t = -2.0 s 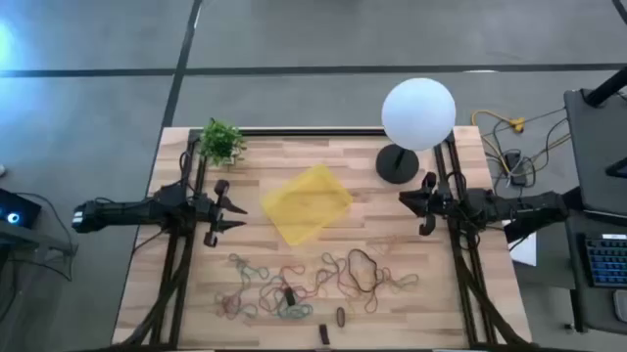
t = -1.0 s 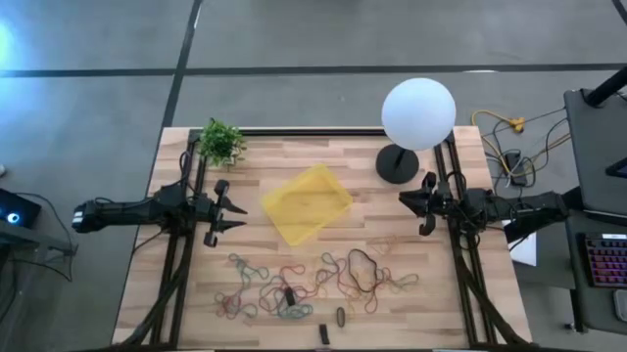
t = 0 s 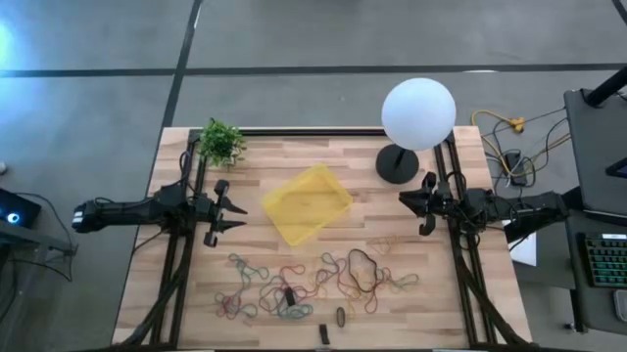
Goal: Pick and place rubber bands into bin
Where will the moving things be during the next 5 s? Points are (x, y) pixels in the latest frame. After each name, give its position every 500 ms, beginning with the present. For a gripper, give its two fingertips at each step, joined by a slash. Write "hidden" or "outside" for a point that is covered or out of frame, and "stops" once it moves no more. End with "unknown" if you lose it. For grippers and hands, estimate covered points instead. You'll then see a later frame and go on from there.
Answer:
robot's left gripper: (250, 217)/(248, 224) (250, 217)/(248, 224) (250, 217)/(248, 224) (244, 209)/(242, 216) (211, 192)/(208, 201) (202, 190)/(198, 199) (202, 190)/(198, 199) (207, 186)/(202, 194) (218, 178)/(215, 186) (266, 199)/(262, 206) (277, 248)/(274, 254)
robot's right gripper: (397, 197)/(397, 194) (397, 197)/(397, 195) (412, 183)/(411, 182) (419, 179)/(417, 178) (436, 186)/(434, 183) (397, 154)/(398, 149) (349, 138)/(354, 125) (350, 137)/(356, 121) (348, 143)/(353, 128) (349, 163)/(351, 149) (355, 196)/(354, 184)

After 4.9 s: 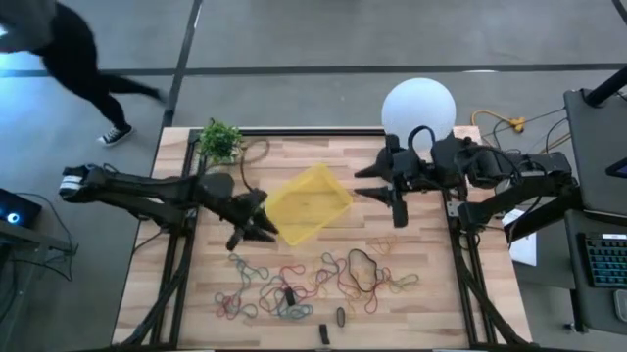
green rubber band: (249, 267) (249, 267) (249, 267) (249, 267) hidden hidden hidden hidden hidden (267, 238) (281, 198)
robot's left gripper: (278, 235)/(275, 241) (272, 280)/(269, 286) (255, 268)/(255, 274) (253, 268)/(253, 275) (256, 267)/(256, 274) (257, 267)/(257, 274) (256, 270)/(256, 270) (262, 266)/(262, 266) (268, 253)/(268, 253) (286, 227)/(286, 227) (289, 185)/(289, 185)
robot's right gripper: (354, 191)/(354, 179) (357, 199)/(356, 188) (358, 203)/(357, 193) stops

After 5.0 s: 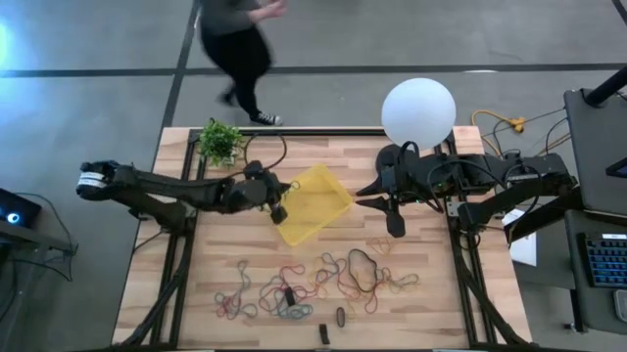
green rubber band: (282, 197) (305, 192) (315, 187) (318, 187) (319, 187) (319, 187) (319, 187) (319, 187) (319, 187) (319, 187) hidden
thin black rubber band: (362, 270) (362, 270) (362, 270) (362, 270) (362, 270) (362, 270) (362, 270) (362, 270) (359, 265) (353, 256) (338, 233)
robot's left gripper: (289, 185)/(289, 185) (305, 184)/(305, 184) (315, 181)/(315, 181) (312, 181)/(315, 188) (301, 200)/(301, 208) (284, 211)/(284, 219) (284, 215)/(284, 223) stops
robot's right gripper: (356, 202)/(356, 197) (356, 202)/(356, 197) (358, 205)/(358, 199) (366, 213)/(366, 206) (367, 238)/(366, 233) (365, 246)/(365, 239) (358, 256)/(359, 247) (357, 256)/(359, 248) (362, 249)/(362, 249) (352, 242)/(352, 242) (335, 209)/(335, 208)

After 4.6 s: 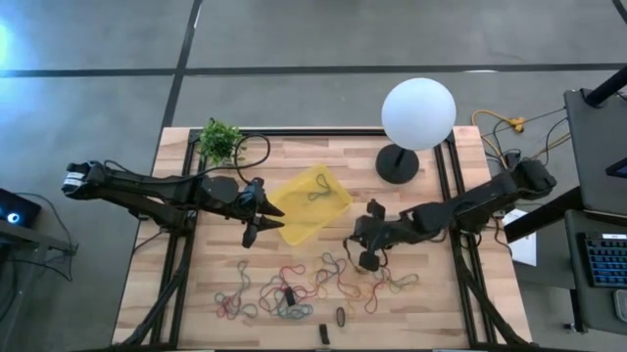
thin black rubber band: (352, 254) (334, 228) (317, 202) (310, 193) stops
robot's left gripper: (284, 215)/(284, 223) (287, 216)/(287, 224) (281, 221)/(280, 230) (278, 229)/(277, 238) (278, 229)/(277, 237) (272, 238)/(271, 246) (275, 276)/(273, 285) (290, 290)/(284, 298) stops
robot's right gripper: (349, 237)/(349, 237) (330, 200)/(330, 200) (317, 180)/(317, 180) (312, 177)/(312, 177) (310, 186)/(312, 180) (329, 209)/(329, 200) (358, 235)/(356, 227) (378, 241)/(378, 235) (386, 242)/(386, 237) stops

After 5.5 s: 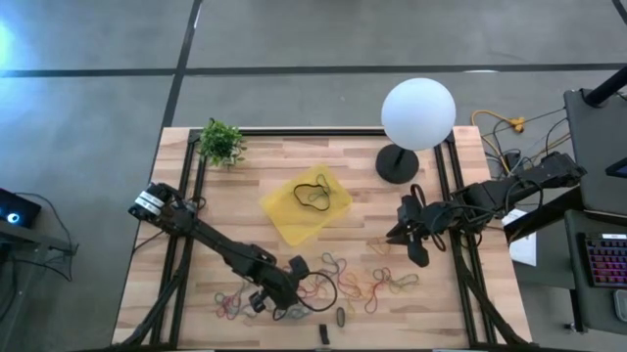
short wide black band: hidden (303, 287) (325, 238) (315, 199) (311, 190) stops
robot's left gripper: (292, 295)/(291, 295) (305, 287)/(305, 287) (322, 230)/(322, 230) (311, 194)/(311, 194) (307, 184)/(307, 184) (306, 182)/(307, 187) (302, 201)/(302, 209) (273, 208)/(273, 215) (275, 205)/(275, 212) (283, 200)/(282, 207) (284, 193)/(284, 200)
robot's right gripper: (387, 242)/(386, 238) (387, 242)/(386, 238) (386, 240)/(386, 236) (383, 237)/(383, 233) (380, 236)/(380, 232) (378, 234)/(378, 230) (354, 268)/(353, 264) (347, 281)/(347, 277) (365, 247)/(370, 238) (383, 252)/(388, 242) (385, 253)/(389, 242)

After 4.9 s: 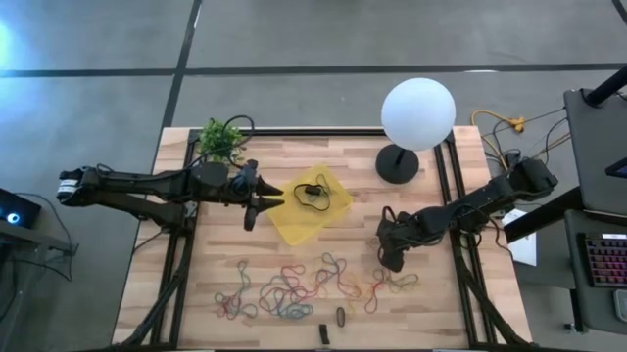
robot's right gripper: (385, 253)/(389, 242) (383, 249)/(387, 240) (382, 251)/(384, 243) (381, 248)/(382, 247) (375, 247)/(375, 247) (373, 248)/(373, 248) (375, 260)/(375, 257) (374, 264)/(374, 253) (371, 259)/(372, 254) (373, 253)/(373, 253) (357, 246)/(357, 246)

